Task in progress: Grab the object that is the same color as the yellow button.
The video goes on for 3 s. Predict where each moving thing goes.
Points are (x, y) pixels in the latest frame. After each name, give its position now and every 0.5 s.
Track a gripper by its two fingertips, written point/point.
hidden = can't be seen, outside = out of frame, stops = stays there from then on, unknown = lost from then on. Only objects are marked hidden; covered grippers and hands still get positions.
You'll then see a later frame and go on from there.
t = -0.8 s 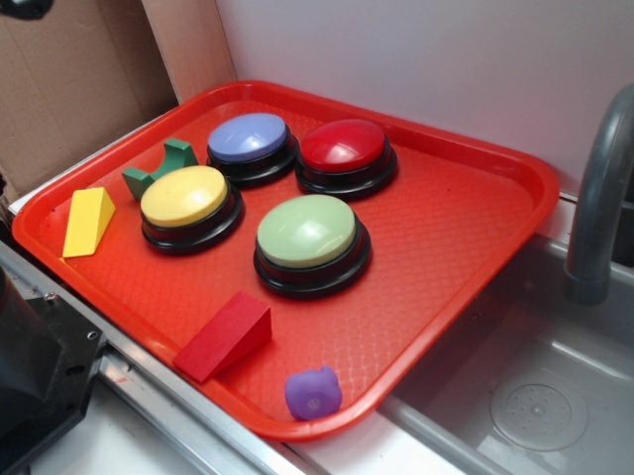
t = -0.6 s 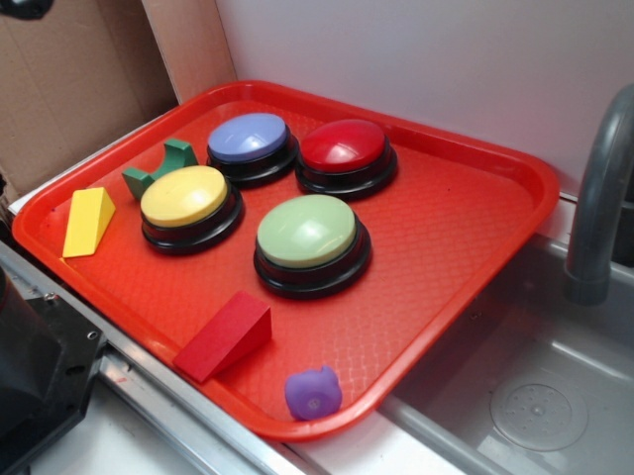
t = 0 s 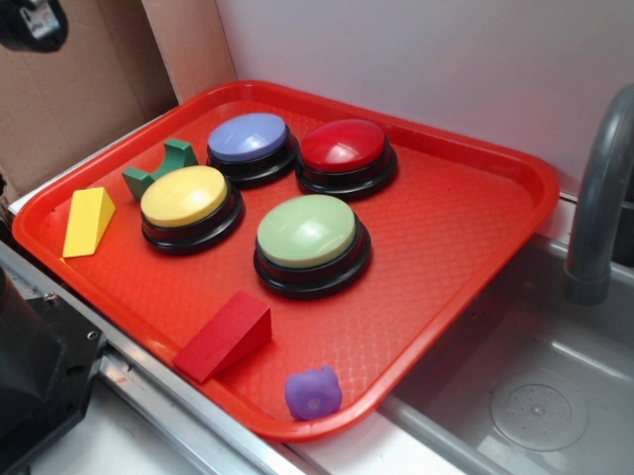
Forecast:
robot's right gripper: outside/(48, 44) (1, 116)/(66, 115) (16, 175)/(83, 171) (32, 205)/(94, 200) (55, 217)/(111, 208) (71, 217)/(126, 206) (83, 217)/(124, 209)

